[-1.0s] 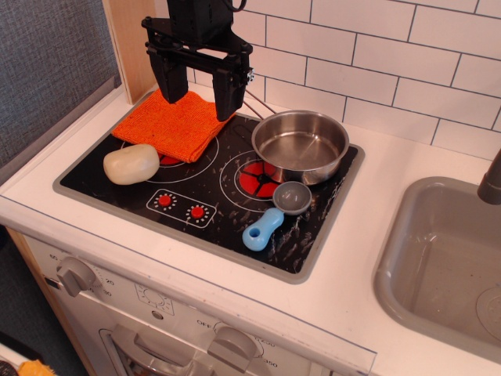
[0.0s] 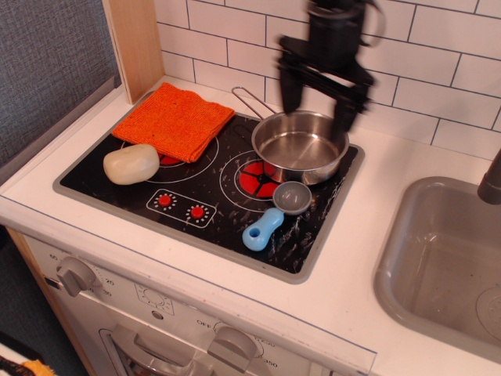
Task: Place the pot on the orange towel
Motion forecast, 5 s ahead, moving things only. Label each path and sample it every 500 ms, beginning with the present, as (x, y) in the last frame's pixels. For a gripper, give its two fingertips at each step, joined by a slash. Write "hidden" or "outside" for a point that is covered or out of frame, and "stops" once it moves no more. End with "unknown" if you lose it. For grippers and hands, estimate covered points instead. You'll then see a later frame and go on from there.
steel pot with wire handle: (299, 146) (299, 146) (300, 146) (290, 127) (278, 90) (214, 85) (158, 96) (152, 89) (172, 107) stops
black robot gripper: (290, 111)/(337, 137) (307, 159)/(354, 187) (318, 178)/(339, 195) (320, 151)/(334, 163) (315, 103)/(327, 113) (254, 99)/(266, 106) (199, 105)/(213, 110) (190, 99)/(204, 102) (208, 118)/(222, 121) (214, 109)/(244, 117) (244, 104)/(294, 117)

